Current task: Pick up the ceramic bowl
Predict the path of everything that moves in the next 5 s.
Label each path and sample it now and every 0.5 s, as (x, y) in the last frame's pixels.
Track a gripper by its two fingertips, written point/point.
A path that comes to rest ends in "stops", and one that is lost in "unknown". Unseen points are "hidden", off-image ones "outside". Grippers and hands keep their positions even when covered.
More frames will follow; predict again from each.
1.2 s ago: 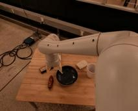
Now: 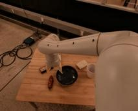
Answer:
dark ceramic bowl: (67, 76) (67, 76) (67, 76) (67, 76) (67, 76) (67, 76) (67, 76) (67, 76) (67, 76) (68, 76) (70, 72)
robot's right gripper: (48, 73)/(62, 72) (48, 73)/(62, 72) (49, 74)/(62, 72) (50, 76)/(62, 73) (51, 77)/(62, 74) (53, 76)/(64, 74) (54, 75)/(64, 73) (54, 75)/(64, 72) (55, 75)/(64, 73) (59, 75)/(61, 75) (60, 74)/(61, 73)

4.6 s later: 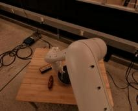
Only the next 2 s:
dark ceramic bowl: (68, 75) (70, 71) (69, 69) (67, 66) (65, 63)
robot's right gripper: (60, 75)/(61, 75) (60, 73)/(61, 73) (58, 71)/(59, 71) (56, 68)/(56, 67) (53, 66)/(54, 65)

